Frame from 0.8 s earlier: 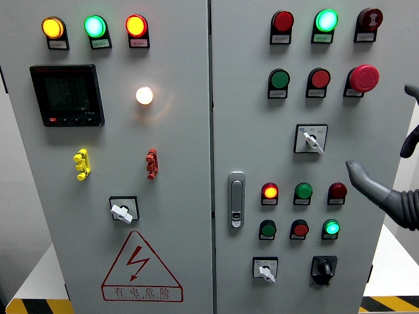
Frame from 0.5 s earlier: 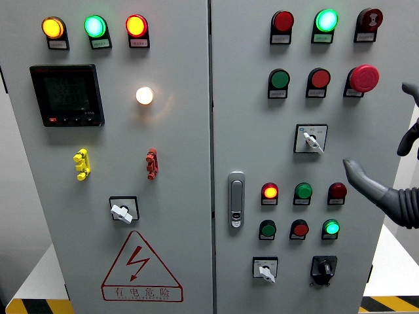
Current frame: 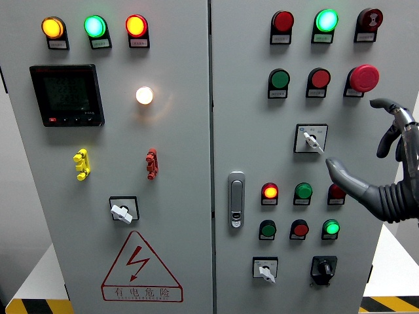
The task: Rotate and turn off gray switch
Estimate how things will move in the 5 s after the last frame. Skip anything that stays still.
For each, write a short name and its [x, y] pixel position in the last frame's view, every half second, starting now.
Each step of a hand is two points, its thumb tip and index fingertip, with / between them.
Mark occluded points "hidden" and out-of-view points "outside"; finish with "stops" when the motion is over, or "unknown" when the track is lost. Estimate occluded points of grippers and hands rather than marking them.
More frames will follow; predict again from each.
five-fingered robot hand: [328, 160]/[371, 103] [325, 158]/[362, 122] [320, 155]/[353, 138] [311, 156]/[342, 144] [300, 158]/[330, 147] [294, 158]/[324, 147] [291, 157]/[322, 147] [293, 153]/[320, 148] [293, 148]/[318, 145] [297, 144]/[316, 145] [303, 140]/[316, 145]

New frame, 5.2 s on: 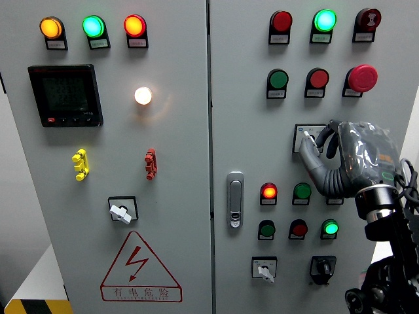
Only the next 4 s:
five-fingered robot hand: [305, 139]/[316, 145] [309, 137]/[318, 145] [312, 137]/[321, 148] [302, 141]/[318, 145] [287, 150]/[318, 143] [291, 154]/[323, 143] [299, 159]/[334, 126] [308, 171]/[348, 116] [317, 180]/[361, 107]

